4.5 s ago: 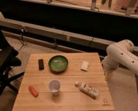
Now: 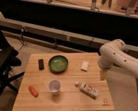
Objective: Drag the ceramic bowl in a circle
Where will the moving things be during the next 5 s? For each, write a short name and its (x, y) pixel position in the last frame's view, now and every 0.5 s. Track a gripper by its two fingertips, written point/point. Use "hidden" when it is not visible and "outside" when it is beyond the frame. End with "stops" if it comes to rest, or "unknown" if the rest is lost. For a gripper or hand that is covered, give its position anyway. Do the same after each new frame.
robot's right gripper: (101, 80)/(98, 64) (100, 80)/(97, 64) (100, 79)/(97, 64) (90, 74)/(84, 60) (81, 73)/(73, 60) (75, 73)/(67, 60) (78, 72)/(69, 60) (73, 72)/(64, 60) (75, 72)/(65, 61) (73, 71)/(63, 61) (71, 72)/(61, 62)

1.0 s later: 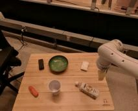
robot's right gripper: (100, 79)/(97, 64) (90, 74)/(84, 60) (81, 73)/(73, 60) (75, 73)/(67, 60) (78, 72)/(69, 60) (73, 72)/(64, 60) (75, 72)/(65, 61) (73, 71)/(63, 61) (71, 72)/(61, 62) stops

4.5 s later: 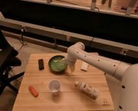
robot's right gripper: (71, 72)/(61, 63) (70, 72)/(61, 63) (70, 72)/(60, 63) (70, 72)/(60, 64) (69, 73)/(59, 64) (69, 73)/(59, 64) (69, 73)/(59, 65) (69, 73)/(59, 65) (69, 74)/(59, 66) (68, 73)/(60, 67) (66, 72)/(63, 69)

